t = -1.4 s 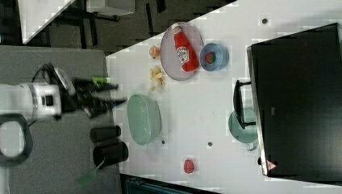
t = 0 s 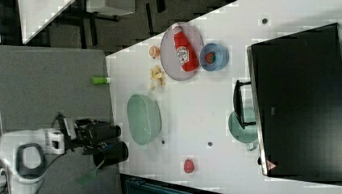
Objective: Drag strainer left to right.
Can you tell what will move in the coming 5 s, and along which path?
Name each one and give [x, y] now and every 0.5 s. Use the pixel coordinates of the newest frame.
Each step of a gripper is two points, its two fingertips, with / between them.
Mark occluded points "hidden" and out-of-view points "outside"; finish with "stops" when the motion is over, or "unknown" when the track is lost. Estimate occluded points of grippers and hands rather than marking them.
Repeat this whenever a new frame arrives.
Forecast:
green oval strainer: [144, 119] [144, 119] [144, 119] [144, 118] [146, 117] [150, 117] [156, 117] [166, 116] [181, 114] [201, 114] [206, 112]
black robot gripper: [111, 124]/[119, 140] [122, 120]/[127, 137] [138, 116]/[141, 134] [148, 112]/[151, 131] [149, 108]/[153, 127] [154, 106]/[158, 127] [162, 106]/[164, 128] [173, 104]/[175, 127] [190, 101]/[191, 126] [213, 100]/[214, 127] [223, 99]/[222, 127]

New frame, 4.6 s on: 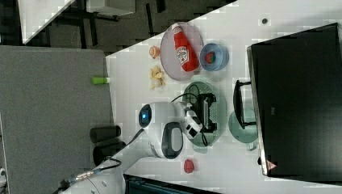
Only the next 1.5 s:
black robot gripper: [216, 100]/[217, 127] [222, 99]/[222, 126] [186, 102]/[189, 127] [149, 104]/[156, 128]

